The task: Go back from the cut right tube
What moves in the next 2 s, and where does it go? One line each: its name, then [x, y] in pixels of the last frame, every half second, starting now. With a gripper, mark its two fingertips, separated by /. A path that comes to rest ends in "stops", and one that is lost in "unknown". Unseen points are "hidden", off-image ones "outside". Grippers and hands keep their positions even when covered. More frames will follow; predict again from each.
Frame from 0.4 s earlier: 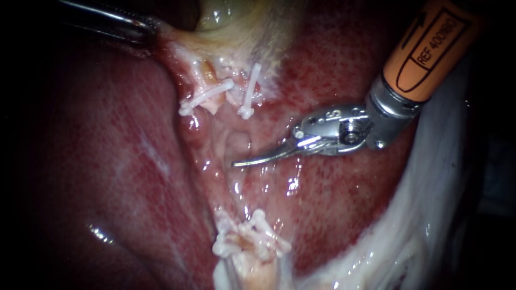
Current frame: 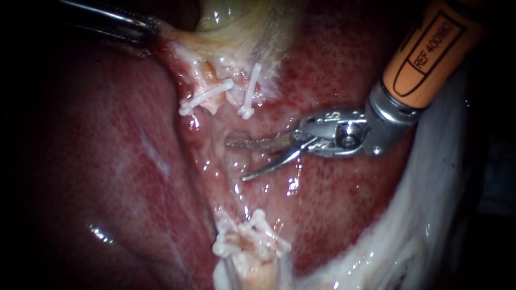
gallbladder with clipped tube stumps: [231, 44] [231, 44] [231, 44] [236, 47] [247, 56]
left gripper: [162, 30]/[156, 49] [161, 30]/[156, 49] [160, 30]/[155, 49] [169, 41]/[164, 60] [196, 72]/[190, 89]
right gripper: [241, 179]/[227, 142] [238, 181]/[227, 144] [299, 193]/[294, 146] [324, 189]/[320, 142] [325, 189]/[322, 141]

